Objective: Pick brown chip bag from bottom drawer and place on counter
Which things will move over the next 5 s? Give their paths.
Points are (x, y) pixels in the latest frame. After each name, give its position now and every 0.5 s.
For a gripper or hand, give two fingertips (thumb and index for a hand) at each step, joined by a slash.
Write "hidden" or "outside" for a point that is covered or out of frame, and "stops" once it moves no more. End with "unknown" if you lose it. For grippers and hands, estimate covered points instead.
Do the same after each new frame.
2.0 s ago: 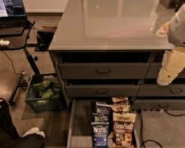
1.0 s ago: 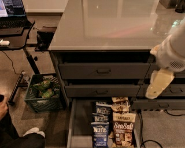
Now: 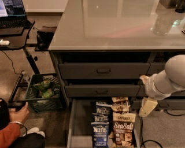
robot gripper: (141, 115)/(141, 77) (145, 118)/(143, 82) (146, 119)/(144, 84) (145, 121)/(147, 88) (143, 122)/(149, 93) (141, 125)/(146, 99) (139, 128)/(144, 105) (139, 129)/(144, 105) (138, 128)/(143, 105) (136, 128)/(141, 106) (135, 129)/(139, 108)
human hand: (13, 108)/(27, 103) (10, 108)/(26, 104) outside (1, 102)/(7, 97) (1, 108)/(17, 101) outside outside outside outside outside outside

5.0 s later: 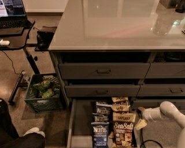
brown Sea Salt chip bag: (123, 130) (123, 130) (123, 130) (123, 131) (122, 131) (121, 132) (121, 132) (121, 132) (121, 133) (120, 135) (120, 137)
robot gripper: (135, 129)/(139, 108) (133, 130)/(137, 110) (132, 131)/(134, 111) (130, 130)/(132, 113) (128, 128)/(131, 116) (128, 126)/(130, 118) (128, 124)/(130, 120) (128, 124)/(130, 120) (128, 126)/(129, 123) (128, 130)/(129, 126) (129, 132)/(129, 127)

